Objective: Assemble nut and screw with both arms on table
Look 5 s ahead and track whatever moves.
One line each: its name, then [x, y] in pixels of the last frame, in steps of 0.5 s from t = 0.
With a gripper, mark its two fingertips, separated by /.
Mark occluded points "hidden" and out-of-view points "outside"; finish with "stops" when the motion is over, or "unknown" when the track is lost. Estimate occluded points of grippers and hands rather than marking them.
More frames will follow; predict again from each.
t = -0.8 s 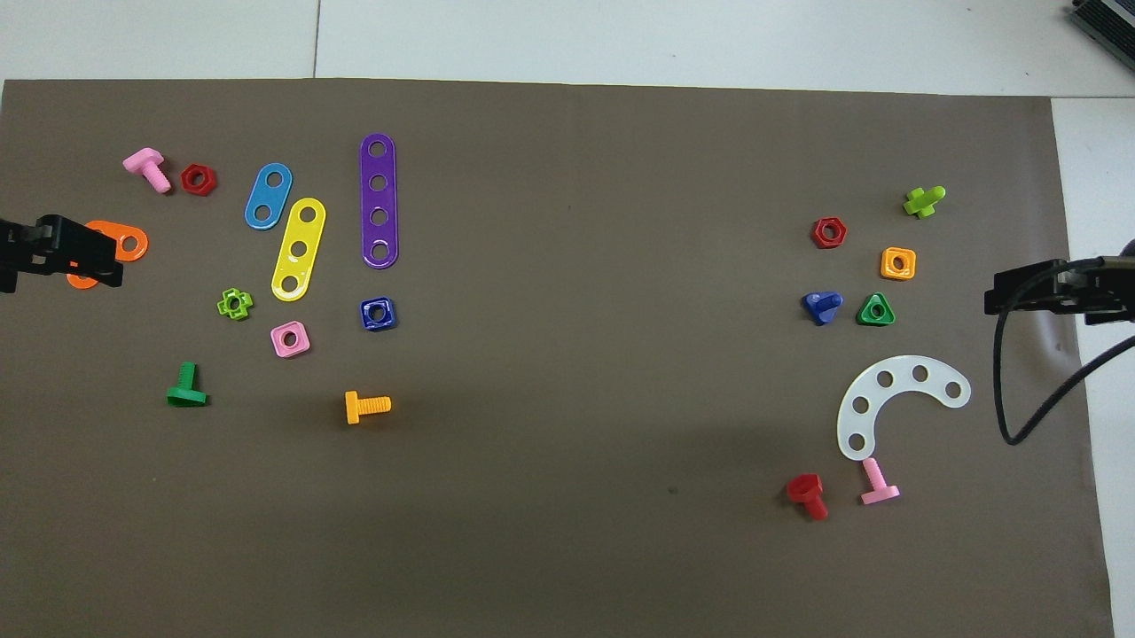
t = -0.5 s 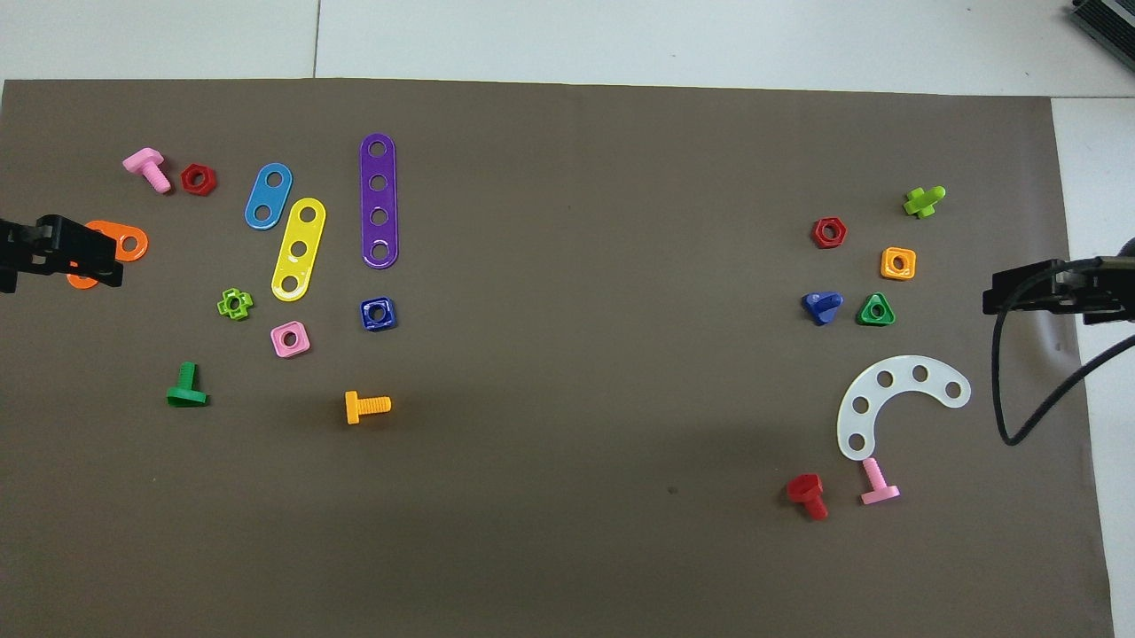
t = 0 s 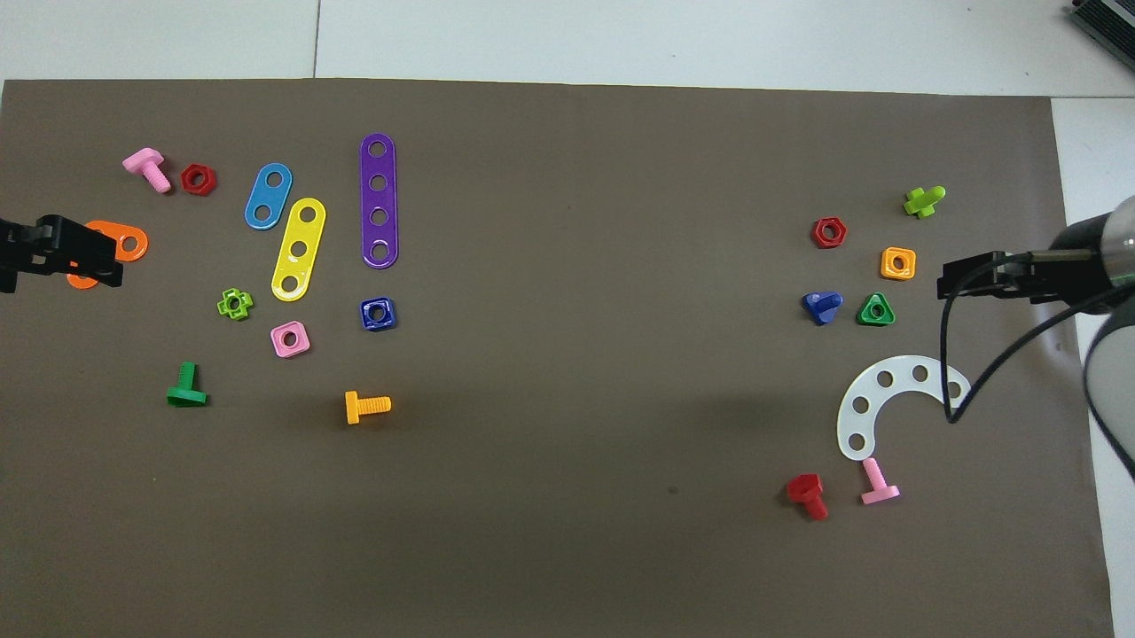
blue screw: [821, 307] [821, 307] [821, 307] [821, 305] [824, 289] [773, 270] [706, 257] hidden hidden hidden [500, 301]
robot's left gripper: [107, 273]/[5, 280] [107, 273]/[5, 280] [111, 273]/[9, 280] [121, 286]/[22, 292] [150, 296]/[64, 301] [289, 286]/[221, 293] [371, 277]/[307, 286] [394, 288]/[335, 298] [393, 301]/[347, 308] [386, 304]/[357, 309] [388, 283]/[358, 287]
robot's right gripper: [1033, 293]/[946, 289] [871, 258]/[810, 276] [846, 287]/[803, 305] [834, 301]/[817, 309] [832, 298]/[820, 303] [822, 245]/[808, 247] [619, 268]/[604, 267] [517, 284]/[503, 283] [506, 291]/[493, 290] [512, 299]/[483, 298] [619, 240]/[549, 225]

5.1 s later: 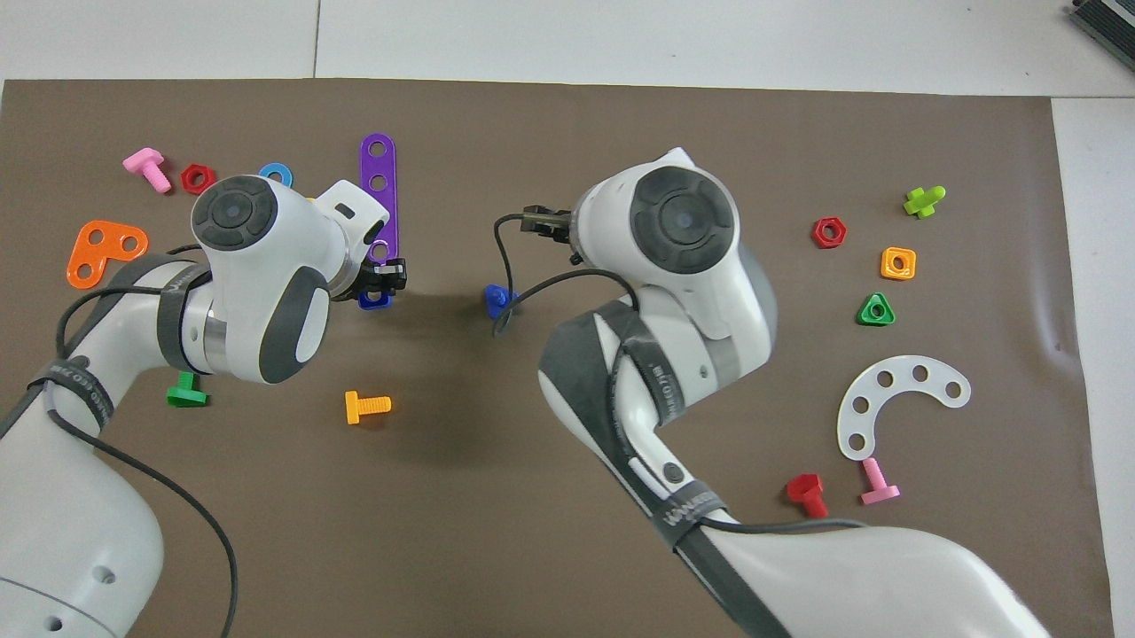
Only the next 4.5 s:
blue square nut: [374, 294] [463, 293] [488, 306] [496, 304] stops
robot's left gripper: [403, 277]/[372, 282] [479, 281]/[447, 287] [504, 298]/[474, 305] [507, 292]/[477, 299] [508, 286]/[478, 294] [508, 289]/[479, 296] [510, 292]/[478, 300] [517, 279]/[457, 295] [377, 214]/[310, 230] [214, 246]/[138, 252]
robot's right gripper: [682, 226]/[609, 208] [896, 260]/[814, 246] [1038, 288]/[953, 278] [1097, 317]/[1006, 314] [1124, 314]/[1028, 316] [1109, 310]/[1012, 311] stops

